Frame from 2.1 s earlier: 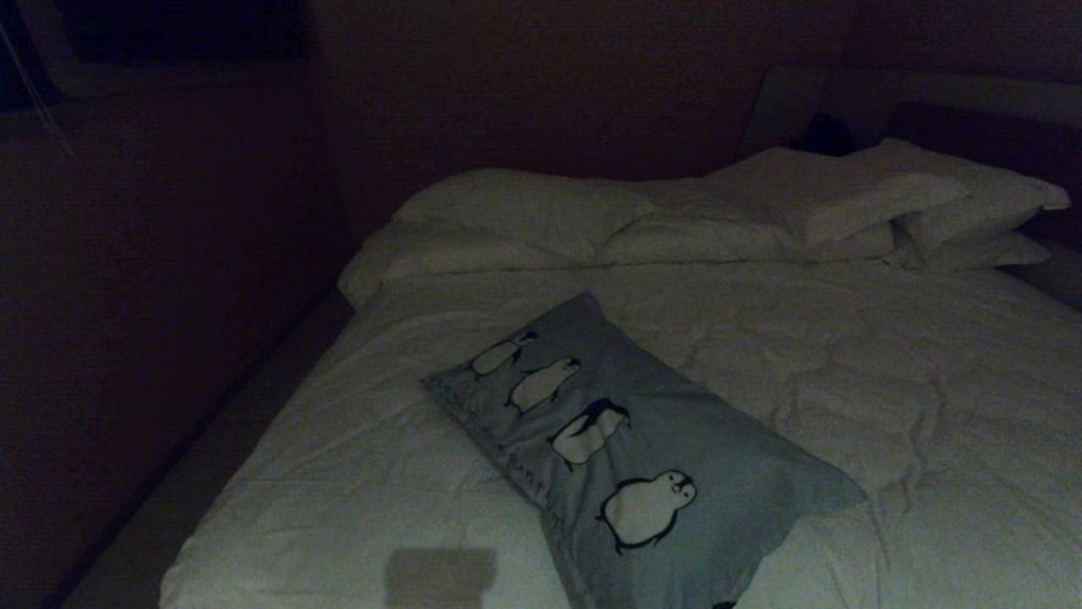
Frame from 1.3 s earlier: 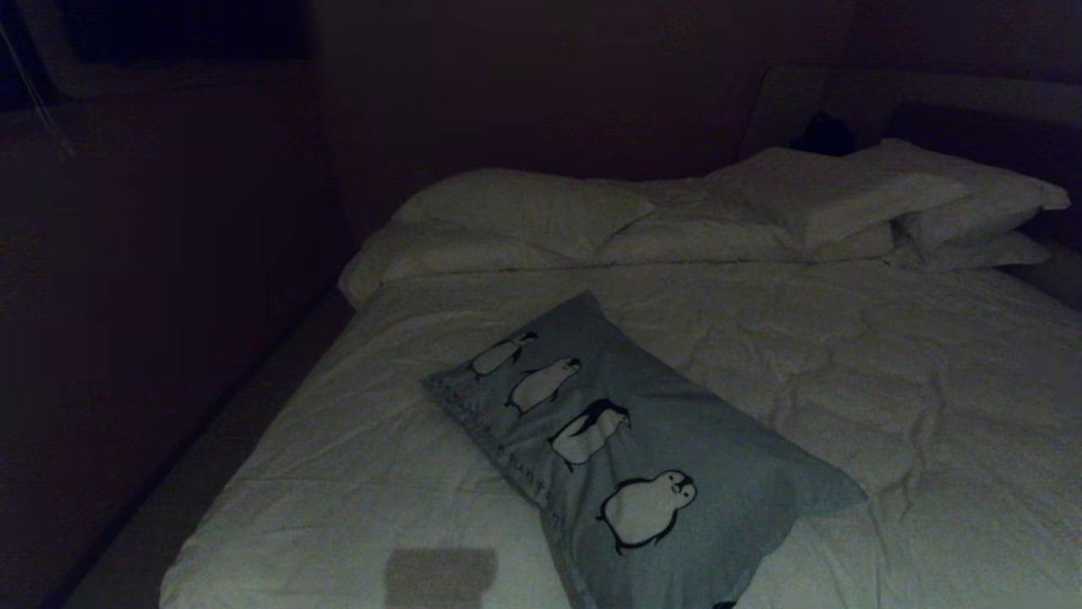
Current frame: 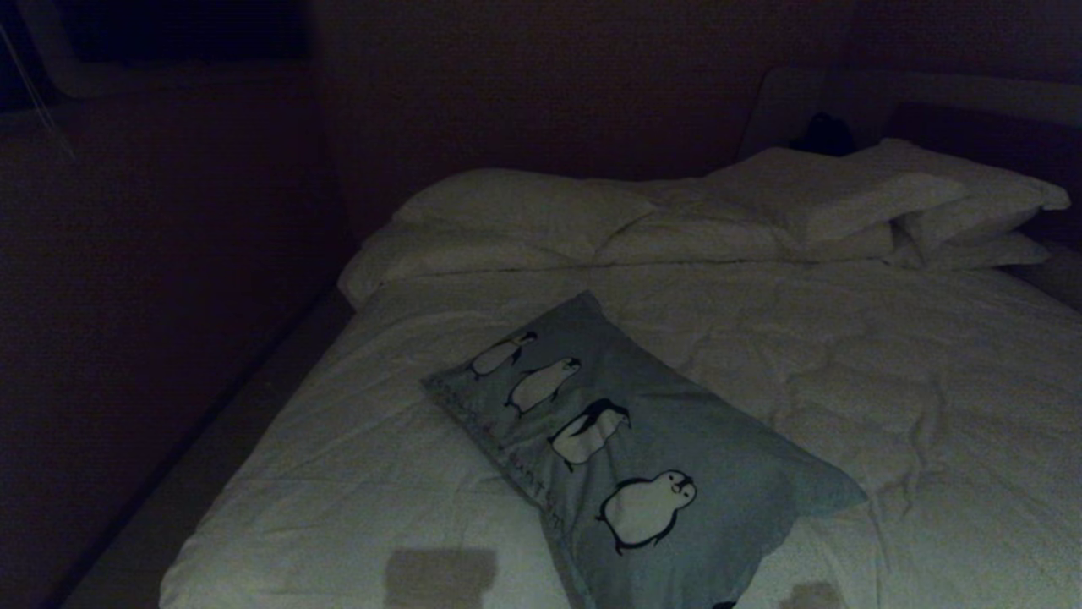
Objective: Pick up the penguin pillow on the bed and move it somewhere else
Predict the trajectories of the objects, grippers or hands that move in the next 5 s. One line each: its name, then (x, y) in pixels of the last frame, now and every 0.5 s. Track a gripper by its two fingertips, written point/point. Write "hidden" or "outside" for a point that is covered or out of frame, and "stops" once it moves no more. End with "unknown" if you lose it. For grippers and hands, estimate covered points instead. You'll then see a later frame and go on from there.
robot's right gripper: outside (949, 424)/(950, 424) (837, 348)/(837, 348) (778, 357)/(778, 357) (728, 379)/(736, 380) (696, 372)/(730, 375) (677, 382)/(718, 382) (652, 417)/(696, 412) (630, 450)/(675, 441) (634, 463)/(666, 454) (652, 446)/(653, 445)

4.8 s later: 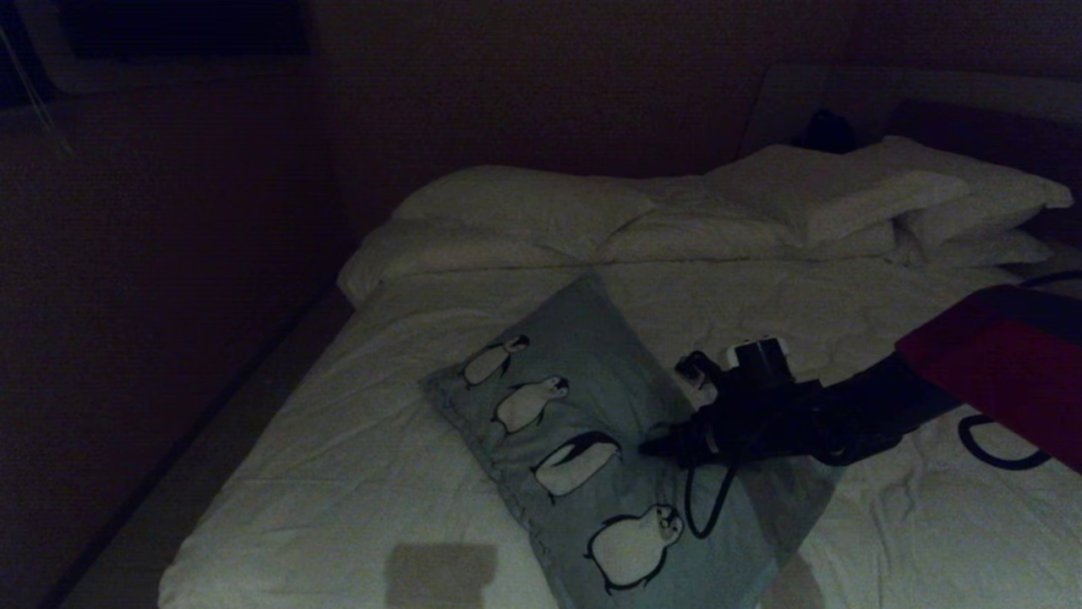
blue penguin pillow: (624, 462) (630, 455) (678, 457) (762, 426) (837, 395) (905, 363) (944, 353) (954, 354) (952, 350) (928, 351) (913, 360)
robot's right gripper: (641, 456)/(661, 450) (656, 432)/(657, 431) (687, 379)/(688, 378) (749, 310)/(750, 310) (840, 258)/(841, 259) (961, 230)/(962, 230) (1018, 238)/(1020, 239) (1026, 243)/(1027, 244) (1023, 220)/(1025, 221) (990, 197)/(992, 197) (956, 217)/(957, 217)

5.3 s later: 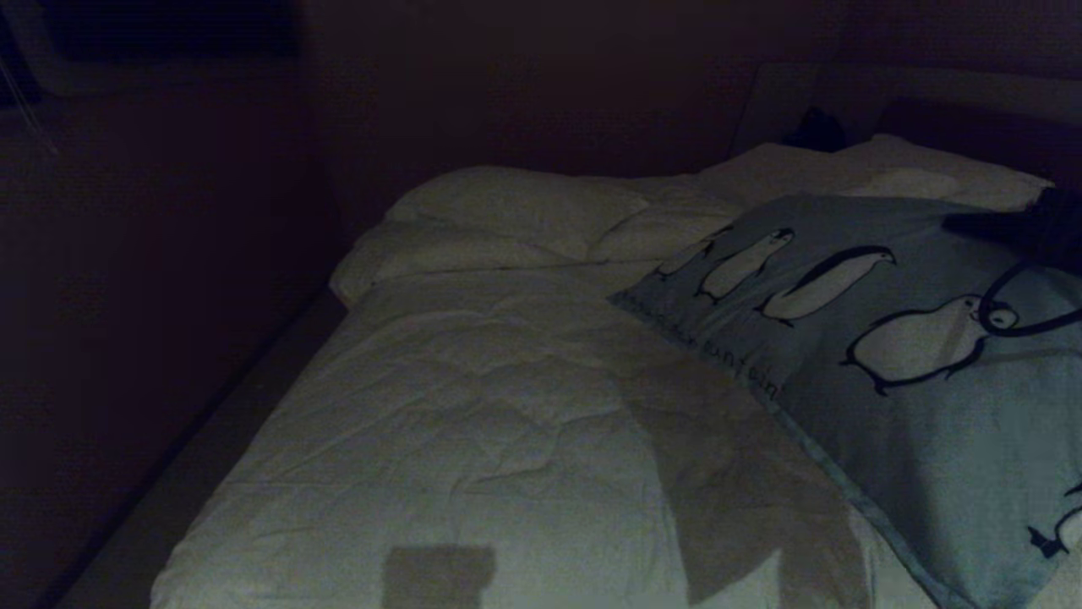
blue penguin pillow: (910, 369) (908, 370) (906, 371) (904, 372) (904, 372) (904, 372) (904, 372) (906, 363) (911, 347) (929, 322) (921, 340)
robot's right gripper: (952, 221)/(953, 222) (950, 221)/(951, 222) (946, 222)/(947, 222) (940, 227)/(941, 227) (938, 229)/(939, 229) (938, 229)/(939, 230) (938, 229)/(939, 230) (937, 232)/(938, 232) (943, 220)/(944, 220) (997, 214)/(998, 214) (973, 246)/(974, 247)

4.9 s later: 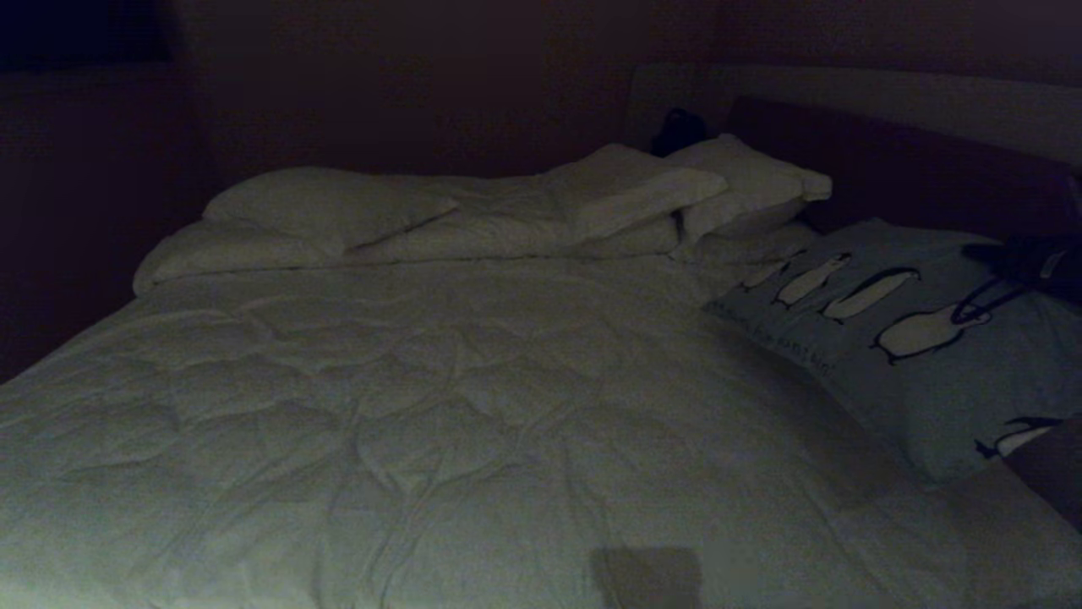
blue penguin pillow: (920, 338) (928, 345) (932, 338) (927, 339) (910, 370) (905, 389) (913, 393) stops
robot's right gripper: (975, 242)/(976, 243) (979, 257)/(980, 257) (988, 247)/(989, 248) (978, 253)/(979, 253) (944, 314)/(946, 314) (938, 358)/(939, 358) (959, 337)/(995, 338) (997, 259)/(1061, 260) (931, 211)/(968, 216) (916, 246)/(916, 246) (959, 282)/(960, 282)

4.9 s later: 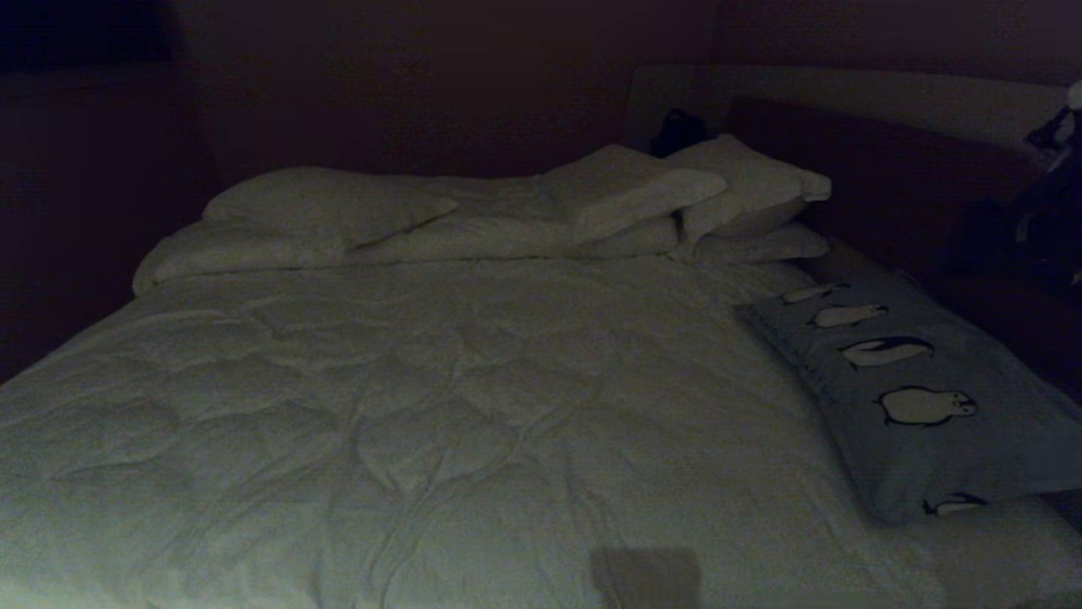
robot's right gripper: (950, 273)/(950, 273) (1039, 429)/(1040, 430) outside outside outside outside stops

